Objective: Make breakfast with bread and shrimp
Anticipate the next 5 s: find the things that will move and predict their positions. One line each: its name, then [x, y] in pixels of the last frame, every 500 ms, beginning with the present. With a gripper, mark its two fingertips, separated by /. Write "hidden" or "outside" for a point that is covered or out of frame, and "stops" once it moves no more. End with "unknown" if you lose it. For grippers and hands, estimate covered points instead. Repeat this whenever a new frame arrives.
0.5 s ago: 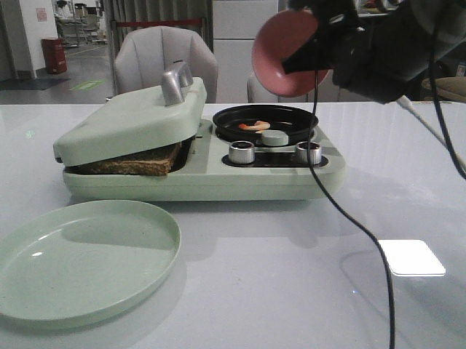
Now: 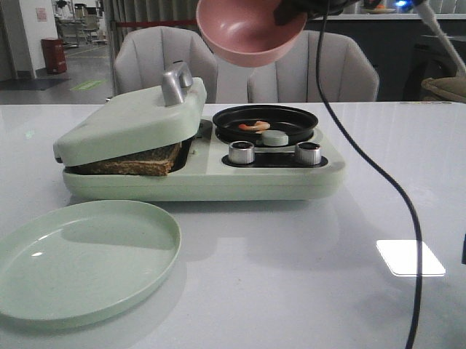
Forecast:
pink bowl: [250, 30] [328, 89] [406, 148] [422, 175] [428, 185] stops
robot's right gripper: [283, 16]/[295, 17] [377, 30]/[391, 31] [452, 147]/outside [457, 174]/outside [440, 93]/outside outside outside outside outside stops

